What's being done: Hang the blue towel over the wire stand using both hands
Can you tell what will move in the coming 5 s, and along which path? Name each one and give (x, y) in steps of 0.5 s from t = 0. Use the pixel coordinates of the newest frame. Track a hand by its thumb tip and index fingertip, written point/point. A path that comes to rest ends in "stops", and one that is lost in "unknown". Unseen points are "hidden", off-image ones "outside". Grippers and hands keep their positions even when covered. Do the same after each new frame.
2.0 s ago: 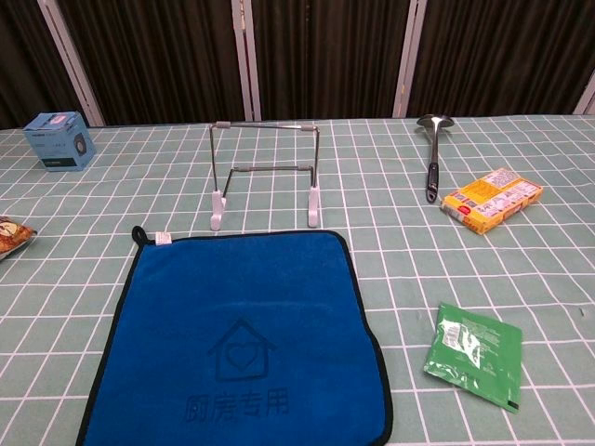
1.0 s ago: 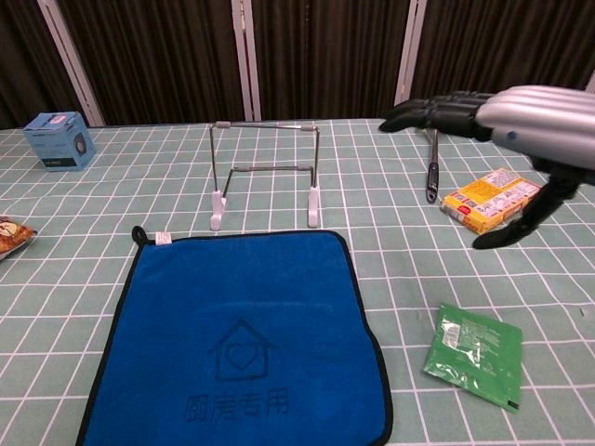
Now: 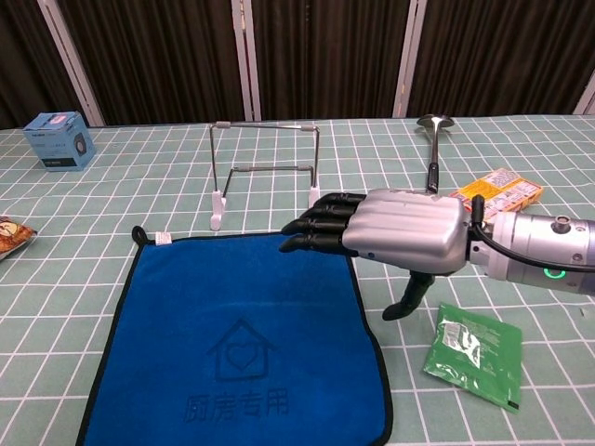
left robot hand: outside outside outside outside outside (78, 320)/(128, 258) (101, 335)/(147, 290) (118, 334)/(156, 302) (124, 336)/(158, 308) (126, 331)/(153, 309) (127, 323)/(144, 311)
right robot hand: (384, 317)/(280, 249) (377, 323)/(274, 262) (357, 320)/(253, 259) (340, 313)/(270, 277) (331, 309)/(313, 299) (329, 303)/(313, 294) (329, 303)/(314, 294) (325, 304)/(310, 295) (322, 307)/(307, 297) stops

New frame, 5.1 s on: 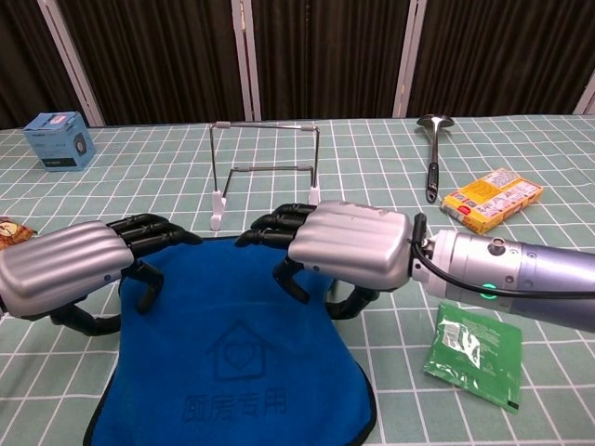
blue towel: (232, 340) (234, 334) (244, 244) (248, 160) (254, 111) (259, 74) (258, 61) (263, 98) (259, 130) (259, 147) (260, 163)
left robot hand: (127, 321)/(141, 311) (134, 294)/(149, 280) (127, 201)/(141, 181) (135, 110)/(151, 87) (150, 56)/(167, 33) (164, 20)/(177, 0) (158, 12)/(173, 0) (161, 58)/(177, 35) (158, 98)/(174, 76) (156, 120)/(173, 98) (161, 133)/(179, 111)
right robot hand: (322, 309)/(308, 301) (322, 270)/(302, 258) (332, 172)/(312, 155) (336, 93)/(317, 73) (336, 49)/(318, 29) (338, 17)/(321, 0) (341, 7)/(324, 0) (348, 46)/(333, 28) (340, 81)/(325, 62) (344, 100)/(330, 82) (346, 123)/(318, 82)

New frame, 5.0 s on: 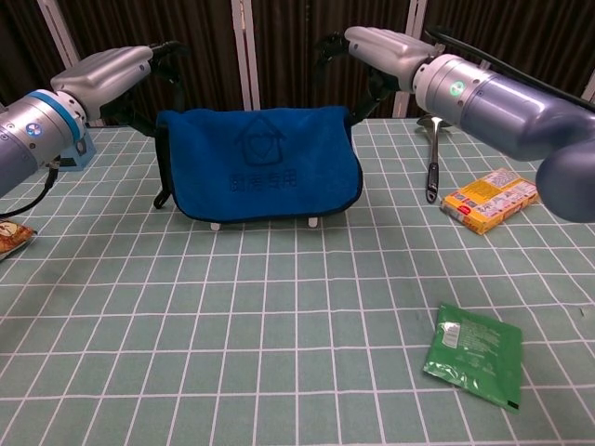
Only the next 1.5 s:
left robot hand: (161, 133)/(179, 111) (159, 144)/(185, 51) (129, 141)/(142, 44) (93, 138)/(102, 38)
right robot hand: (346, 123)/(318, 82) (352, 135)/(317, 49) (374, 139)/(340, 45) (402, 140)/(361, 42)

